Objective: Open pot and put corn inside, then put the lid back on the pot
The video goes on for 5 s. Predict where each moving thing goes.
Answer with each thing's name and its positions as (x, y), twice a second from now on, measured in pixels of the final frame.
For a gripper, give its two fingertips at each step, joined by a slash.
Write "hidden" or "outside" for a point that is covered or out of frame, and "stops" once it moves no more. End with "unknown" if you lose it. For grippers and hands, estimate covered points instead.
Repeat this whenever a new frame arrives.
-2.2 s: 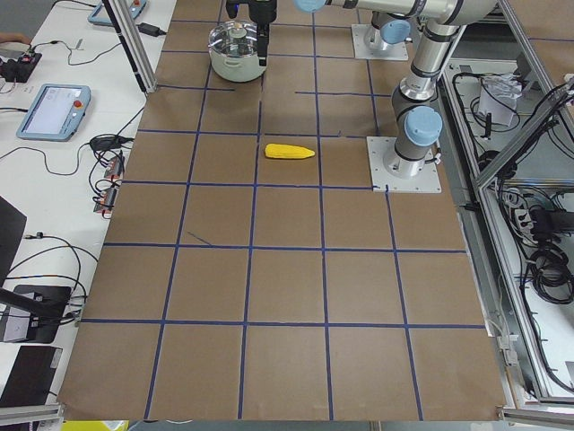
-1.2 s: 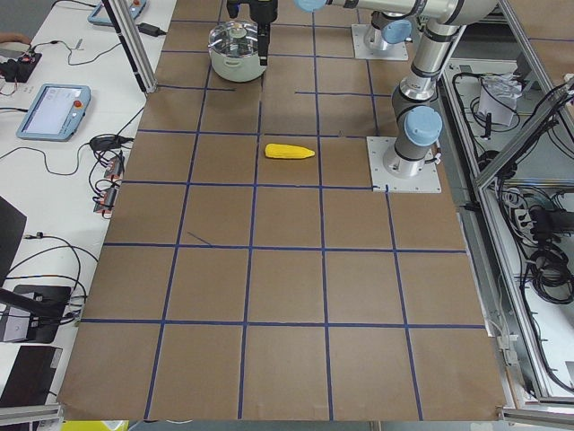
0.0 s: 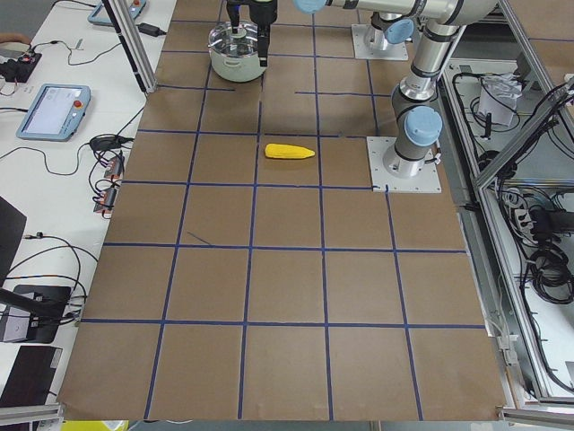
yellow corn cob: (289, 152) (289, 152) (289, 152) (289, 151) (288, 149) (287, 147) (276, 121) (258, 80) (251, 67) (244, 53) (237, 43)
glass pot lid: (236, 38) (245, 24) (254, 11) (263, 1) (271, 0) (280, 0) hidden hidden hidden hidden hidden
robot's left gripper: (264, 67)/(265, 49) (264, 68)/(265, 51) (269, 96)/(272, 78) (282, 137)/(284, 118) (283, 156)/(286, 139) (282, 157)/(283, 146) (274, 132)/(274, 127) (251, 78)/(251, 74) (234, 41)/(236, 37) (231, 37)/(232, 34) (232, 47)/(233, 43)
robot's right gripper: (236, 35)/(235, 26) (237, 33)/(236, 26) (244, 13)/(243, 6) outside outside outside stops

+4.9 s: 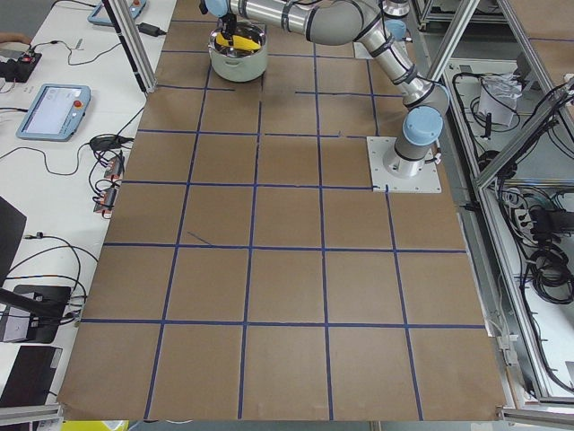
robot's left gripper: (232, 45)/(233, 42) (230, 49)/(234, 40) (227, 46)/(232, 32) (225, 43)/(230, 28) (242, 57)/(246, 40) (264, 64)/(265, 46) (267, 70)/(268, 53) stops
robot's right gripper: outside outside outside outside (251, 6)/outside (238, 21)/(236, 14) (238, 28)/(236, 22) (239, 30)/(237, 24) stops

